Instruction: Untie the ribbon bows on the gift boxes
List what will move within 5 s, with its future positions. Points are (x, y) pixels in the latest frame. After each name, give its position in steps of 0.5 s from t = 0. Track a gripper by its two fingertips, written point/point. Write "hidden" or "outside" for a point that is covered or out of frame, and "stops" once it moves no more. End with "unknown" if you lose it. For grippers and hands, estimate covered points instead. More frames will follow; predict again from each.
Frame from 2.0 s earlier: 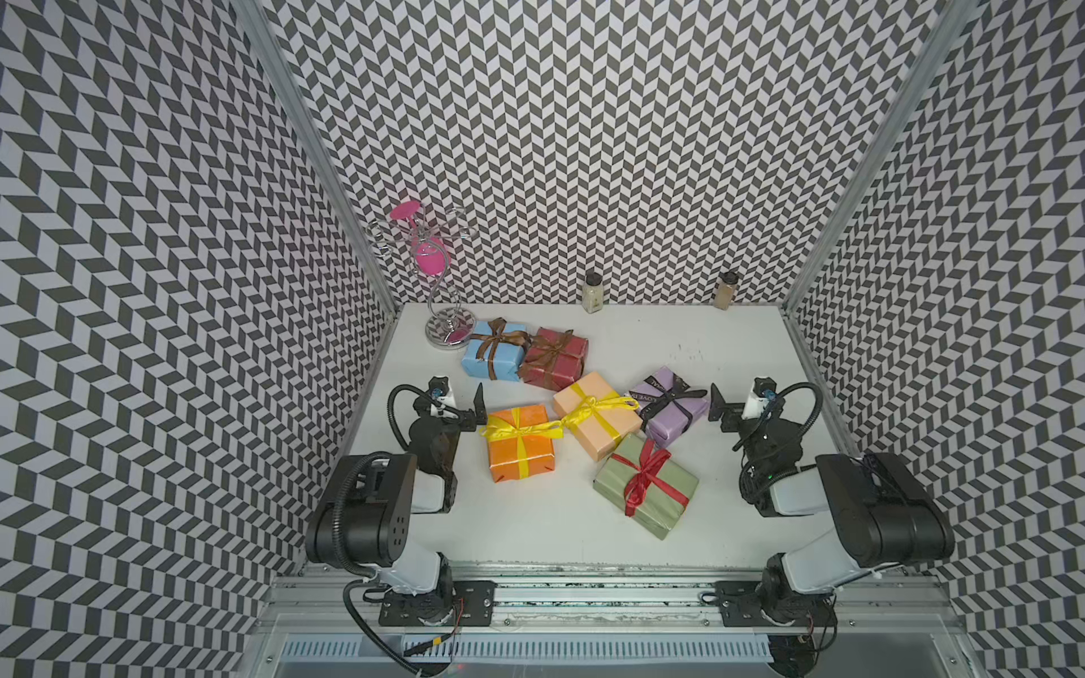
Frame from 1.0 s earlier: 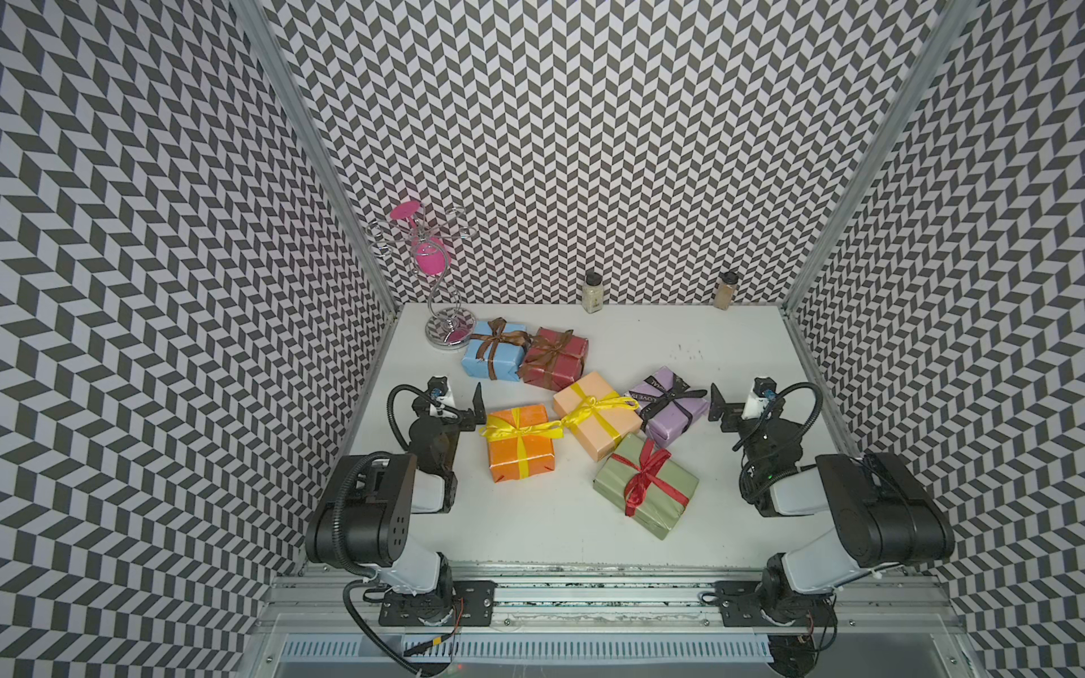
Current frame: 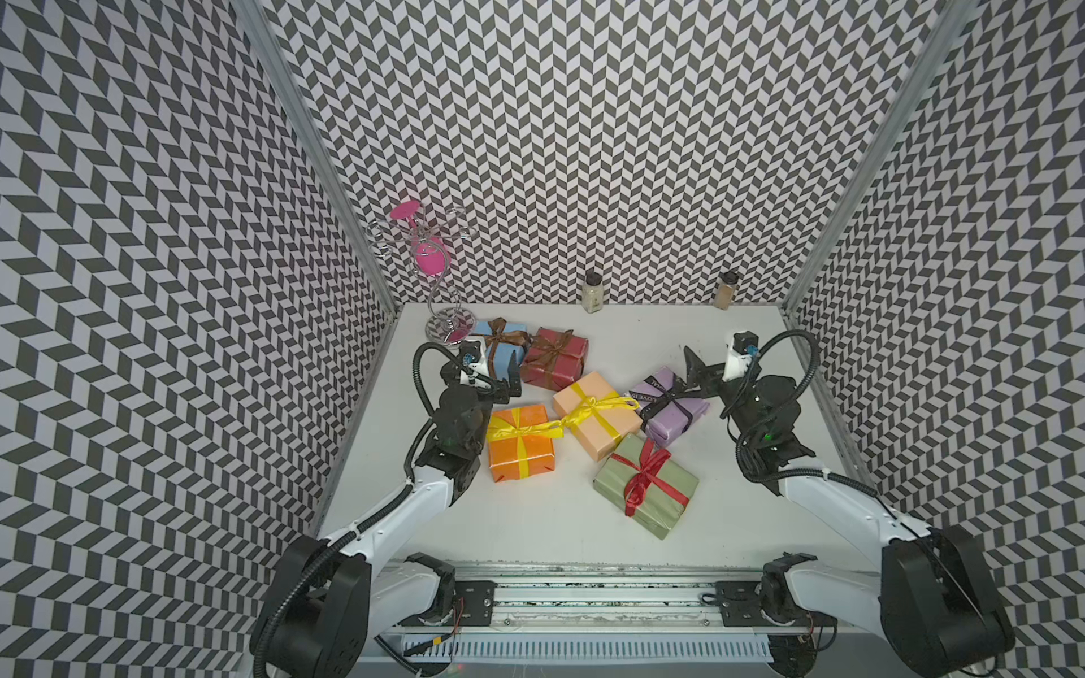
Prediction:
left gripper: (468, 349)/(515, 349) (500, 383)/(539, 381) (519, 385)/(553, 388) (507, 385)/(544, 385) (504, 385)/(541, 385) (502, 385)/(541, 385) (502, 385)/(541, 385) (502, 385)/(541, 385) (511, 385)/(547, 386) (543, 391)/(566, 395) (572, 397)/(583, 404)
right gripper: (685, 346)/(731, 347) (629, 383)/(651, 364) (597, 407)/(615, 390) (587, 408)/(602, 393) (577, 412)/(591, 396) (574, 413)/(586, 399) (570, 414)/(579, 405) (568, 409)/(572, 405) (590, 385)/(593, 381) (603, 387)/(606, 384) (612, 395)/(614, 392)

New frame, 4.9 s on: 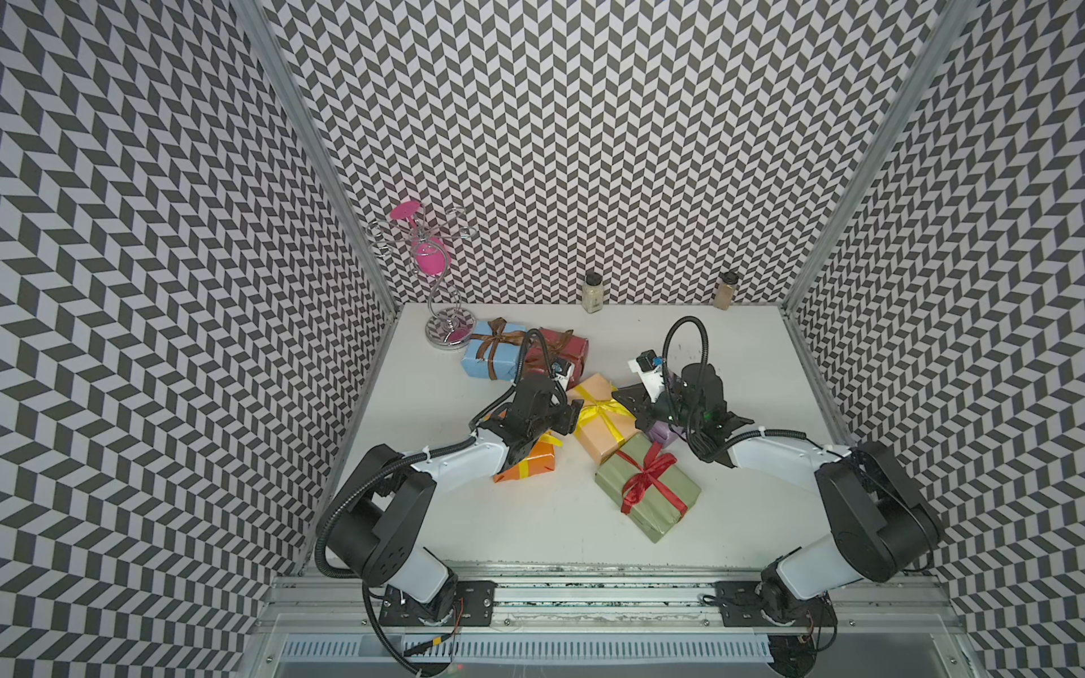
right gripper: (612, 395)/(614, 392) (613, 395)/(614, 392) (624, 371)/(626, 368) (653, 347)/(655, 343) (654, 350)/(659, 345) (626, 390)/(643, 380) (616, 416)/(629, 405) (609, 429)/(621, 417) (604, 420)/(610, 414) (612, 420)/(615, 417) (624, 438)/(627, 435)

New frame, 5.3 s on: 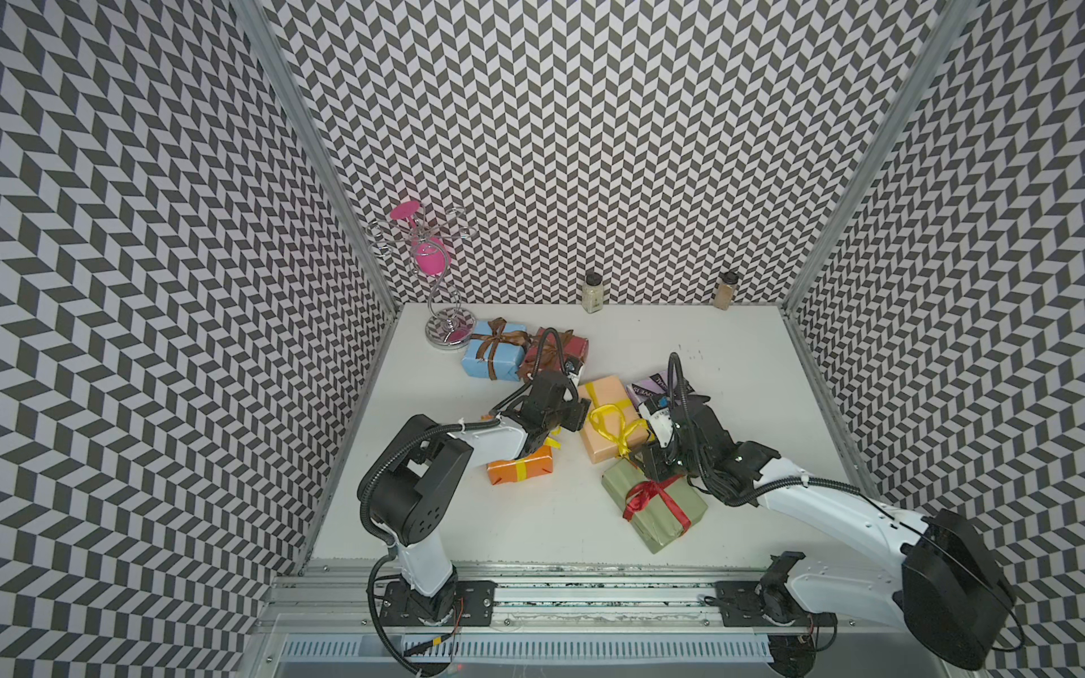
right gripper: (631, 449)/(634, 446) (612, 434)/(621, 426) (610, 435)/(618, 426) (614, 432)/(620, 425) (614, 436)/(620, 429) (616, 438)/(621, 432) (624, 433)/(627, 429) (654, 425)/(657, 422) (670, 429)/(680, 422) (650, 432)/(662, 423) (616, 434)/(627, 426)

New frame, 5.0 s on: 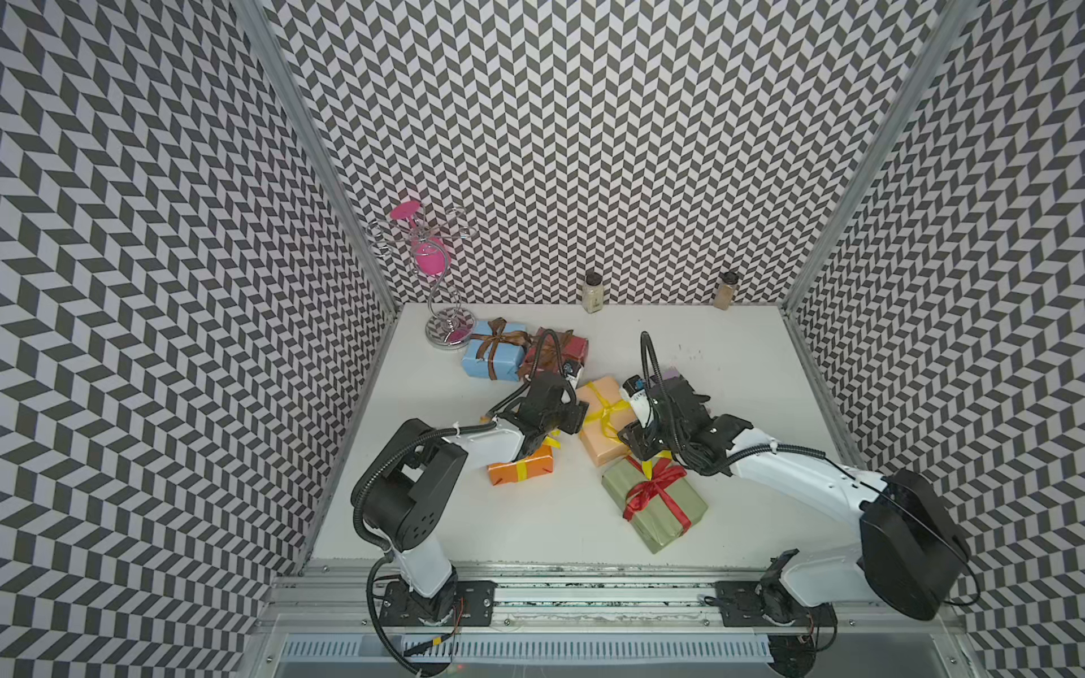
yellow ribbon: (622, 425) (621, 425) (623, 424) (629, 424) (628, 422) (627, 422) (627, 422) (627, 422) (635, 423) (646, 423) (650, 426)
right gripper: (617, 434)/(627, 425) (615, 433)/(621, 427) (625, 420)/(629, 417) (634, 407)/(645, 404) (628, 414)/(640, 405) (622, 409)/(632, 401) (623, 407)/(630, 401) (627, 407)/(631, 403) (656, 403)/(659, 400) (682, 402)/(686, 397) (672, 395)/(684, 387)

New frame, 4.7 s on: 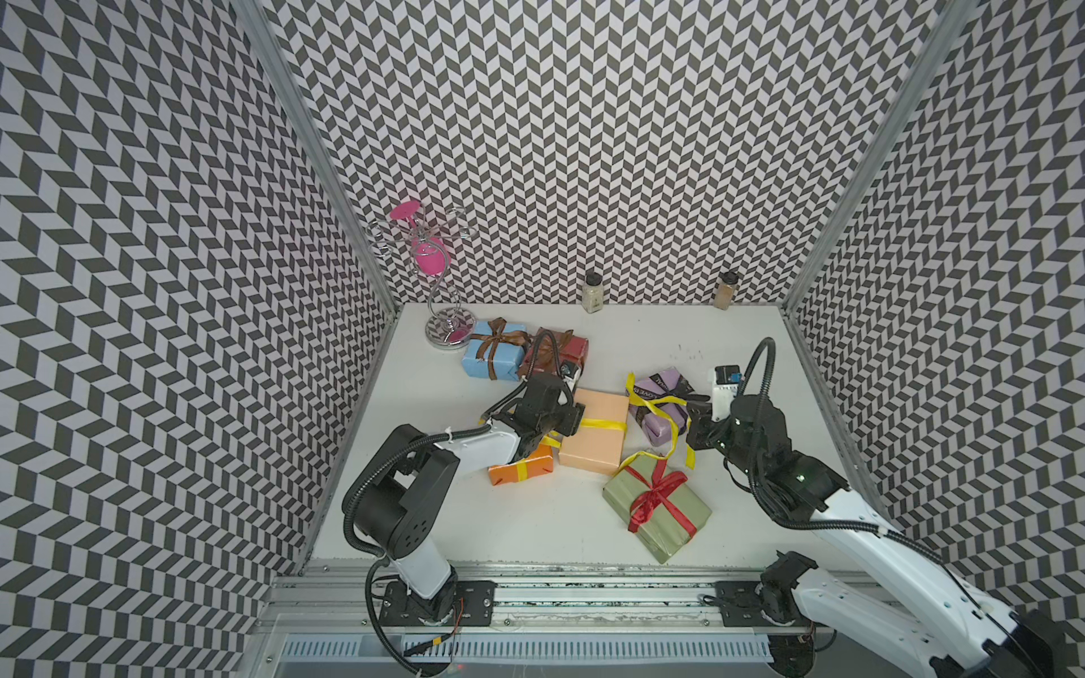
yellow ribbon: (649, 422) (651, 429) (646, 432) (643, 432) (643, 432) (643, 432) (641, 435) (641, 434) (644, 425) (641, 401) (644, 360)
left gripper: (575, 400)/(585, 407) (573, 400)/(583, 407) (570, 400)/(580, 407) (557, 395)/(569, 400) (553, 395)/(565, 400) (553, 395)/(565, 400) (555, 403)/(566, 408) (566, 415)/(576, 420) (573, 420)/(582, 426) (578, 420)/(587, 427) (582, 417)/(592, 424)
right gripper: (687, 403)/(692, 397) (663, 390)/(678, 381) (615, 426)/(629, 413) (595, 432)/(607, 420) (593, 424)/(602, 417) (592, 421)/(598, 417) (592, 428)/(595, 425) (598, 413)/(600, 410) (605, 380)/(607, 377) (621, 334)/(623, 331) (655, 271)/(657, 267)

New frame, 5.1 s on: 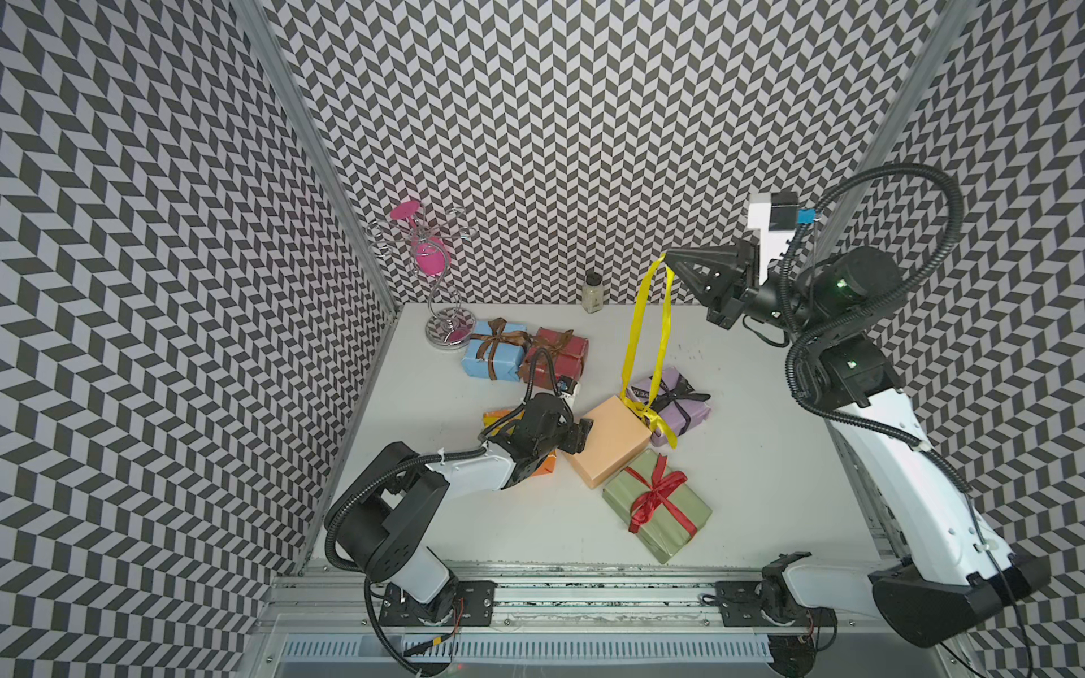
yellow ribbon: (648, 353) (685, 314) (771, 285) (782, 350) (764, 394) (733, 419) stops
left gripper: (583, 417)/(593, 424) (585, 417)/(595, 424) (583, 417)/(593, 422) (578, 415)/(590, 420) (577, 410)/(590, 415) (581, 405)/(596, 410) (593, 402)/(606, 409) (618, 387)/(627, 394) (634, 382)/(641, 391) stops
right gripper: (663, 258)/(665, 254) (748, 190)/(751, 185) (878, 120)/(883, 115) (862, 164)/(869, 159) (815, 245)/(821, 241) (757, 333)/(762, 327) (734, 343)/(747, 329) (703, 392)/(713, 375) (697, 405)/(706, 390) (682, 397)/(692, 384) (676, 386)/(683, 380)

